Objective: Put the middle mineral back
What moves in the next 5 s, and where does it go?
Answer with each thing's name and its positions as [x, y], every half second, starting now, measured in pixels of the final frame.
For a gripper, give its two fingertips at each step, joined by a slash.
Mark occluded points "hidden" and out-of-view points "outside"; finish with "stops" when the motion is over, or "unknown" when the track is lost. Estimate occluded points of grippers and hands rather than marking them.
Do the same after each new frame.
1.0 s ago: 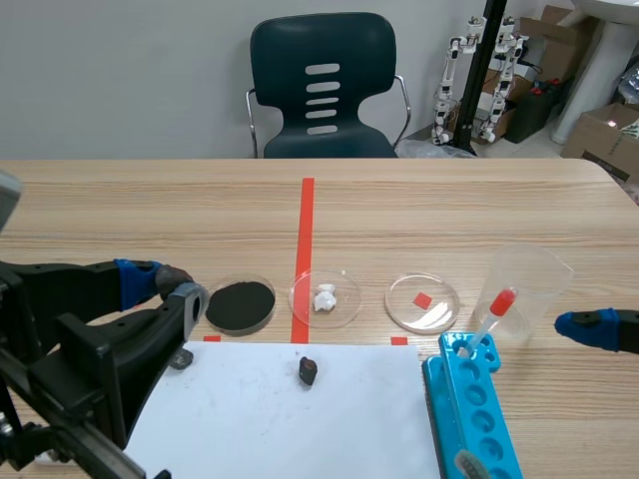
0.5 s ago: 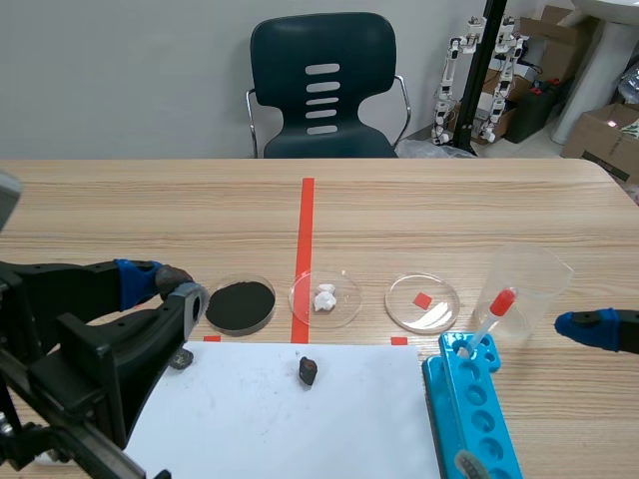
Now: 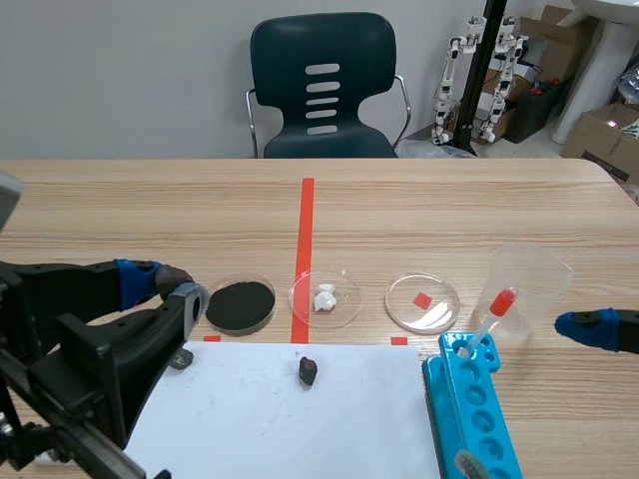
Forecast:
dark brown mineral: [175, 282] [195, 270] hidden hidden hidden hidden [246, 363] stops
robot's left gripper: [167, 287]/[190, 299] [173, 280]/[194, 292] [212, 310]/[230, 316] [230, 341]/[247, 342] [239, 356]/[257, 356] [246, 351]/[263, 349] [237, 361]/[254, 360] [236, 364]/[252, 363] [235, 364]/[251, 363] [220, 364]/[266, 361] [205, 356]/[280, 351]

